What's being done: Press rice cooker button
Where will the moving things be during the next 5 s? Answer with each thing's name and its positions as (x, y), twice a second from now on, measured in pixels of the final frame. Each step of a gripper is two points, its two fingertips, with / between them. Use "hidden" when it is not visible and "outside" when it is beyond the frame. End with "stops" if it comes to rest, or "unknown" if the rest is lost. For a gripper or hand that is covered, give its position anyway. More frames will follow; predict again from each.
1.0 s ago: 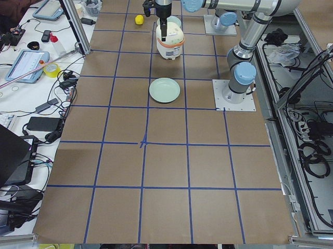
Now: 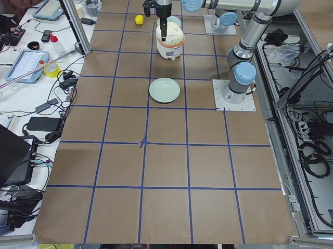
right gripper: outside outside outside outside outside outside (163, 22)/(163, 21) (163, 25)/(163, 24) (163, 28)/(163, 27) stops

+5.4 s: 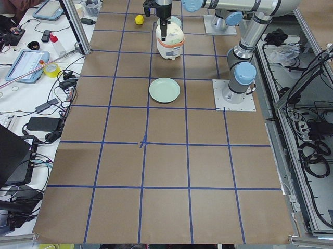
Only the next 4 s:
white rice cooker lid: (170, 32) (171, 29) (171, 27) (173, 25) (176, 24) stops
right gripper: (163, 31)/(163, 30) (163, 29)/(163, 28) (163, 28)/(163, 27) (163, 24)/(163, 23) (163, 17)/(163, 16) outside outside outside outside

